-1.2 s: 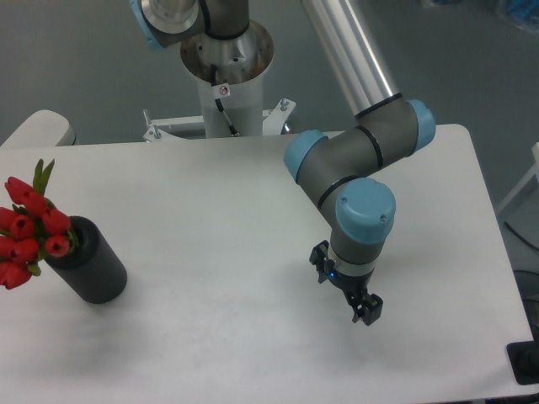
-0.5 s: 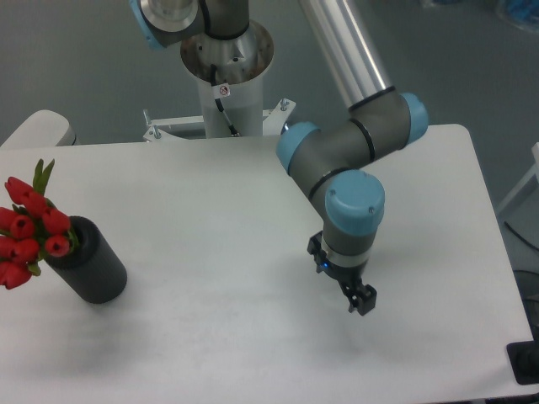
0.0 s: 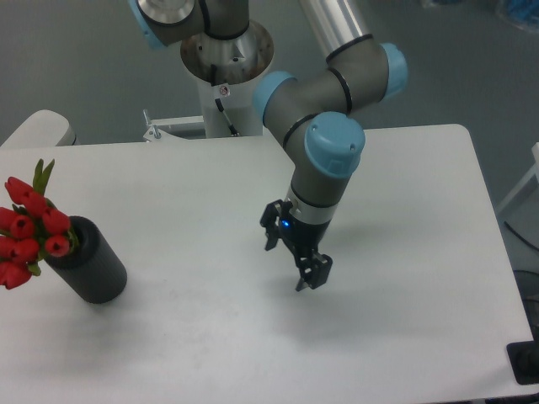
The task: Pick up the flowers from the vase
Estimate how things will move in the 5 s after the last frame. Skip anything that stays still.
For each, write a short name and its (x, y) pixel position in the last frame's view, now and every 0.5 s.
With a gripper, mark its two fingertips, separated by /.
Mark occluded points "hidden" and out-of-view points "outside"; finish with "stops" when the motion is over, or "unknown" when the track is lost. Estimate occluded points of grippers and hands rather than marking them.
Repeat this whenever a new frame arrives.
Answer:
red tulip bouquet: (38, 233) (38, 233) (38, 233) (38, 233) (38, 233) (38, 233) (36, 232) (34, 229) (31, 226) (32, 222) (35, 218)
gripper: (298, 286)/(269, 249) (257, 281)/(228, 243) (203, 268)/(173, 228) (150, 260)/(122, 216) (112, 248)/(87, 199) (82, 252)/(62, 202) (56, 254)/(40, 203) (45, 259)/(32, 211) (33, 242)/(32, 235) (35, 236)/(33, 230) (33, 233)/(30, 226)

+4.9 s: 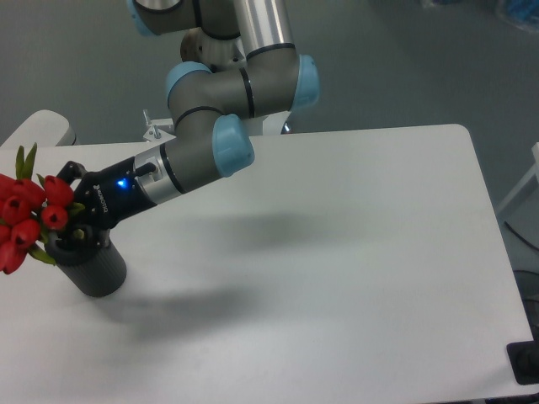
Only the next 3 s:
red tulip bouquet: (35, 218) (38, 216) (44, 216) (58, 228) (100, 272) (173, 312) (245, 319)
gripper: (33, 234)/(31, 227) (30, 230)/(27, 223) (35, 227)/(31, 220) (46, 234)/(41, 226) (86, 284)/(81, 276) (186, 327)/(178, 320) (265, 320)/(258, 315)

